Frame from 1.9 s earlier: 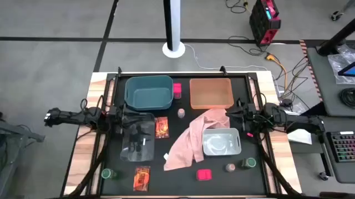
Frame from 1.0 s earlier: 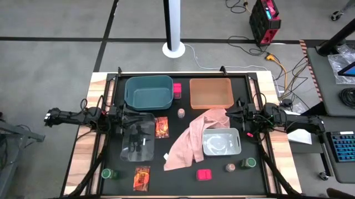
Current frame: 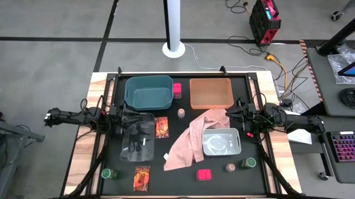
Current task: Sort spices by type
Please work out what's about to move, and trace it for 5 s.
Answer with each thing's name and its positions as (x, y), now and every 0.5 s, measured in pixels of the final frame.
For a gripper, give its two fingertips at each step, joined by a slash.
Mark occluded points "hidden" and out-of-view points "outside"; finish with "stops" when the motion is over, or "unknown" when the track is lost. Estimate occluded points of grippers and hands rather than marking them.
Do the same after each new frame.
left gripper: (141, 114)/(141, 118) (141, 114)/(141, 118) (140, 114)/(140, 119) (136, 110)/(136, 115) (128, 101)/(127, 104) (136, 104)/(135, 110) (148, 112)/(146, 118) (140, 124)/(138, 133) (132, 136)/(129, 147) (124, 148)/(120, 161) (114, 157)/(110, 172)
right gripper: (226, 114)/(226, 116) (226, 114)/(226, 116) (226, 114)/(226, 116) (226, 113)/(226, 115) (225, 112)/(225, 114) (226, 108)/(226, 109) (221, 107)/(221, 109) (217, 108)/(217, 110) (213, 109)/(213, 111) (209, 109)/(209, 111) (209, 111)/(209, 112)

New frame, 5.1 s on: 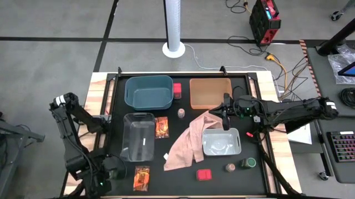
left gripper: (112, 159)/(108, 174) (112, 162)/(108, 176) (114, 164)/(108, 177) (115, 166)/(108, 178) (115, 168)/(106, 177) (115, 169)/(105, 177) (115, 169)/(105, 178) (114, 170)/(106, 178) (114, 171)/(106, 177) (114, 171)/(106, 176) (119, 167)/(112, 173)

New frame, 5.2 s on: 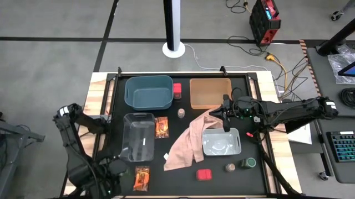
left gripper: (123, 165)/(115, 171) (135, 157)/(129, 163) (144, 146)/(140, 154) (147, 132)/(145, 141) (147, 125)/(144, 134) (145, 128)/(142, 136) stops

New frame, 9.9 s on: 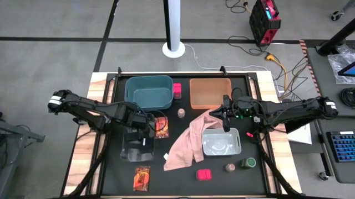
green-lidded spice jar: (140, 132) (140, 135) (140, 135) (141, 135) (141, 135) (141, 138) (139, 142) (140, 140) (140, 140) (140, 139) (140, 136)
left gripper: (143, 128)/(139, 137) (145, 133)/(138, 138) (145, 133)/(138, 138) (145, 134)/(138, 139) (145, 133)/(139, 139) (143, 134)/(139, 143) (142, 138)/(138, 147) (143, 137)/(139, 145) (143, 138)/(138, 144) (144, 137)/(137, 142) (145, 134)/(138, 139)

